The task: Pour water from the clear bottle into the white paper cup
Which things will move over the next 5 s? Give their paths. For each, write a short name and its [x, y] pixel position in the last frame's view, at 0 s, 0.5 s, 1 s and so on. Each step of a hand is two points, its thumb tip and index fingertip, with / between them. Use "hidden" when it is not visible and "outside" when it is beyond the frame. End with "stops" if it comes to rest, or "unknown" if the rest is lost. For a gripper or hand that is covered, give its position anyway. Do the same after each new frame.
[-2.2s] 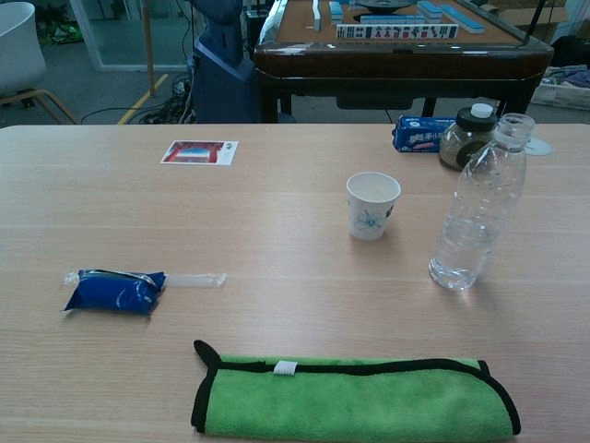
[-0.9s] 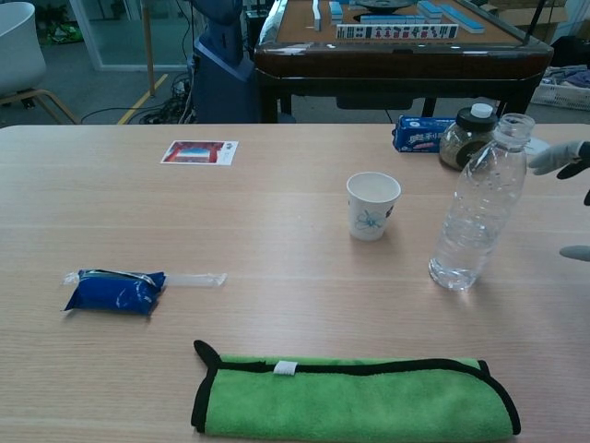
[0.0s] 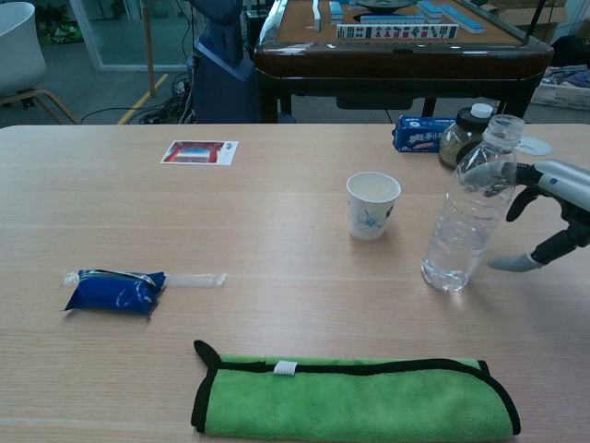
clear plastic water bottle: [471, 209] [466, 211] [463, 212] [460, 214] [461, 213] [466, 208] [486, 174] [490, 153] [483, 145] [482, 145] [490, 151]
five-fingered robot hand: [489, 264]/[462, 178] [477, 266]/[451, 185] [467, 266]/[442, 190] [454, 268]/[436, 195] [449, 265]/[438, 197] [448, 258]/[444, 196] [466, 231]/[459, 169] [481, 207]/[465, 145] [482, 195]/[460, 137] [489, 189]/[461, 138] [502, 190]/[468, 142]

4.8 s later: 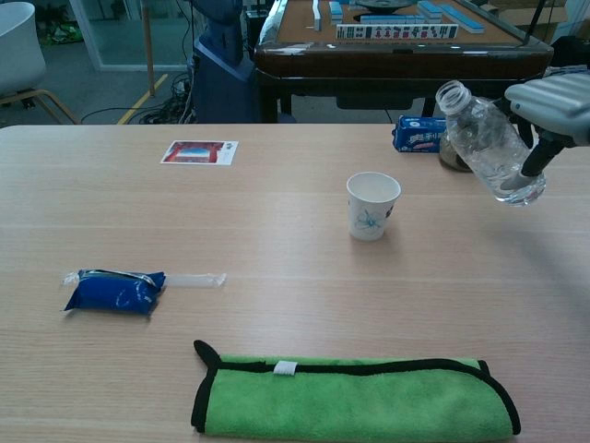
clear plastic water bottle: [490, 146] [490, 158] [468, 167] [462, 167] [467, 164] [477, 163] [483, 162] [480, 162] [478, 161] [475, 165] [468, 170]
five-fingered robot hand: [501, 187]/[468, 138] [504, 195]/[468, 149] [486, 201]/[446, 157] [484, 198]/[441, 156] [492, 195]/[442, 152] [505, 190]/[448, 149] [517, 186]/[449, 146] [519, 186]/[446, 145] [515, 185]/[442, 144] [505, 192]/[445, 149] [484, 206]/[447, 158]

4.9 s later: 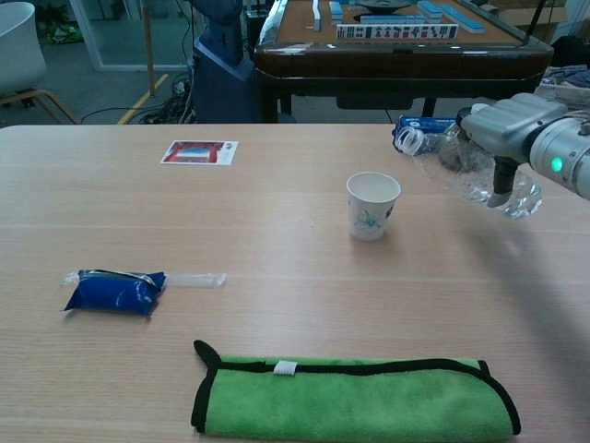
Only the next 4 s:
clear plastic water bottle: [469, 171] [462, 166] [469, 169] [482, 175] [490, 180] stops
five-fingered robot hand: [488, 205]/[448, 159] [469, 209]/[444, 155] [463, 216]/[451, 161] [467, 221]/[462, 169] [472, 228]/[469, 174] [480, 234]/[471, 176] [507, 233]/[488, 165] [534, 232]/[510, 151] outside

